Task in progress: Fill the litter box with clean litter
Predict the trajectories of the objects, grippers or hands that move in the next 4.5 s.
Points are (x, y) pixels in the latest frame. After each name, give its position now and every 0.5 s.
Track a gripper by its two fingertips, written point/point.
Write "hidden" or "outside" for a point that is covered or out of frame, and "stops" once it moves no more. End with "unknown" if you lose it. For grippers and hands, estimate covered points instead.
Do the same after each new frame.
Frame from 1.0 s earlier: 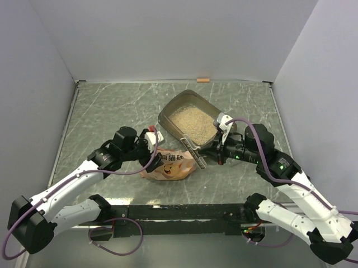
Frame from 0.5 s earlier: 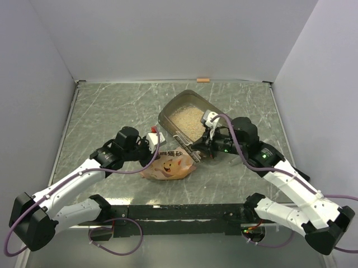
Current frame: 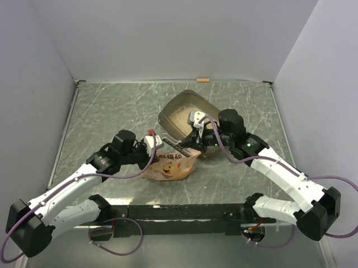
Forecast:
long bag sealing clip: (176, 146) (175, 146) (175, 147) (176, 149) (178, 155) (178, 158) (174, 160) (173, 158) (170, 156) (167, 156)
robot's left gripper: (159, 159)/(159, 159) (159, 159)/(159, 159) (159, 159)/(159, 159) (159, 159)/(159, 159) (159, 159)/(159, 159) (159, 159)/(159, 159) (157, 158)/(157, 158) (157, 157)/(157, 158) (150, 142)/(161, 160) (129, 117)/(149, 126)
robot's right gripper: (181, 143)/(181, 143) (178, 143)/(178, 143) (179, 144)/(179, 144) (180, 146)/(180, 146) (182, 152)/(182, 152) (180, 155)/(180, 155) (177, 158)/(177, 157) (181, 168)/(184, 148) (186, 150)/(199, 132) (191, 138)/(209, 129)

